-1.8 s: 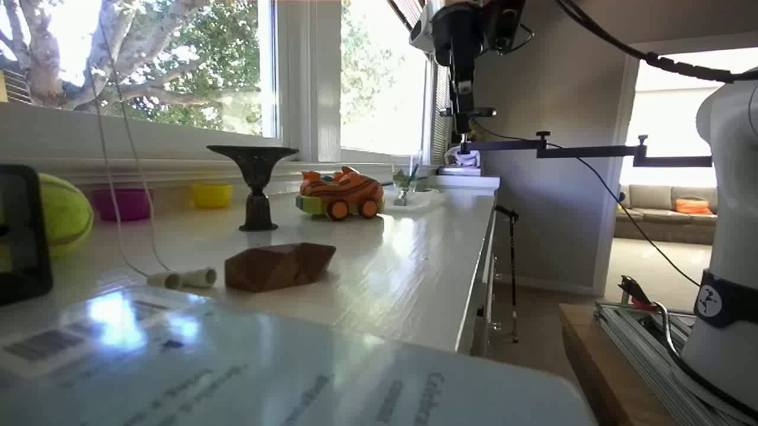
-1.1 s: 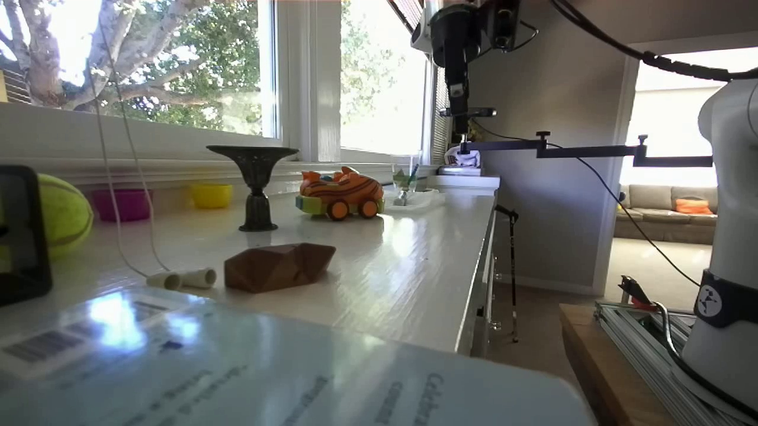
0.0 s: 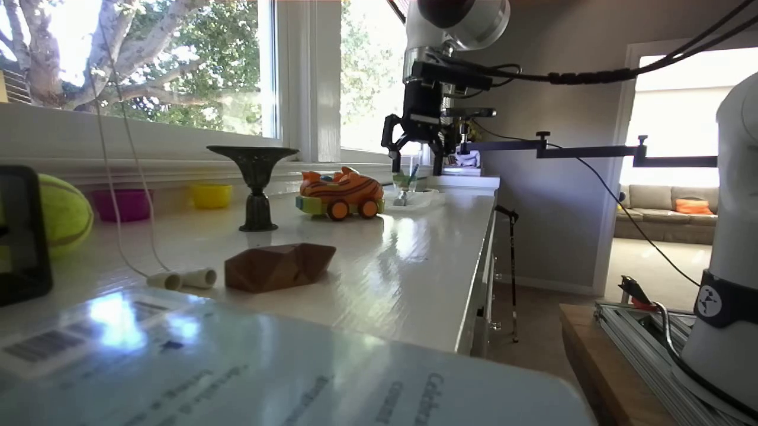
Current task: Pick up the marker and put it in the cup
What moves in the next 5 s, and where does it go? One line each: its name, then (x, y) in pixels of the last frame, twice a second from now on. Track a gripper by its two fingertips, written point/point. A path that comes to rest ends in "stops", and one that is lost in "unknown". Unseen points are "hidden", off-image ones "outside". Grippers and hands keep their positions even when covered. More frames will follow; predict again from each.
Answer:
green marker: (400, 200) (400, 200) (400, 200) (400, 200) (400, 198) (396, 189) (406, 143) (421, 94) (415, 102) (401, 119) (399, 118)
gripper: (437, 174)/(399, 172) (427, 193)/(398, 193) (424, 199)/(398, 199) (425, 194)/(396, 195) (412, 197)/(403, 198) (402, 190)/(395, 190) (415, 140)/(407, 141) (425, 86)/(418, 88) (414, 92)/(408, 94) (393, 106)/(388, 109) (383, 101)/(378, 104)

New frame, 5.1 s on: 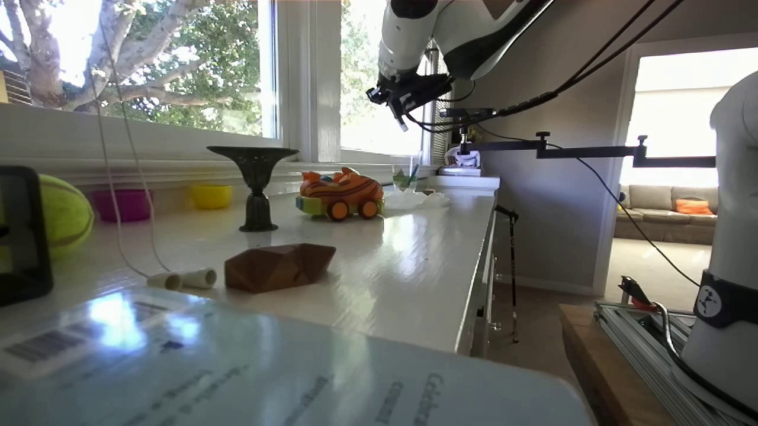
green marker: (398, 117) (417, 125) (422, 136) (413, 135) (404, 135) (394, 123) (399, 110) (410, 126) (410, 149) (401, 164) (397, 163)
gripper: (389, 99)/(383, 102) (412, 107)/(406, 109) (416, 116)/(410, 118) (405, 110)/(398, 111) (402, 117)/(395, 118) (392, 107)/(385, 107) (399, 91)/(392, 91) (411, 108)/(404, 109) (409, 134)/(403, 135) (397, 147)/(391, 149) (391, 126)/(367, 130)

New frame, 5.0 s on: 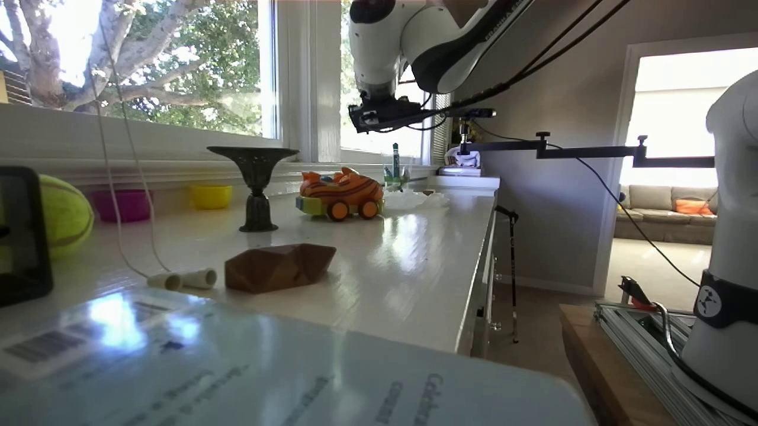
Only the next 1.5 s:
gripper: (391, 126)/(367, 130) (392, 107)/(358, 109) (386, 95)/(348, 91) (376, 101)/(336, 89)

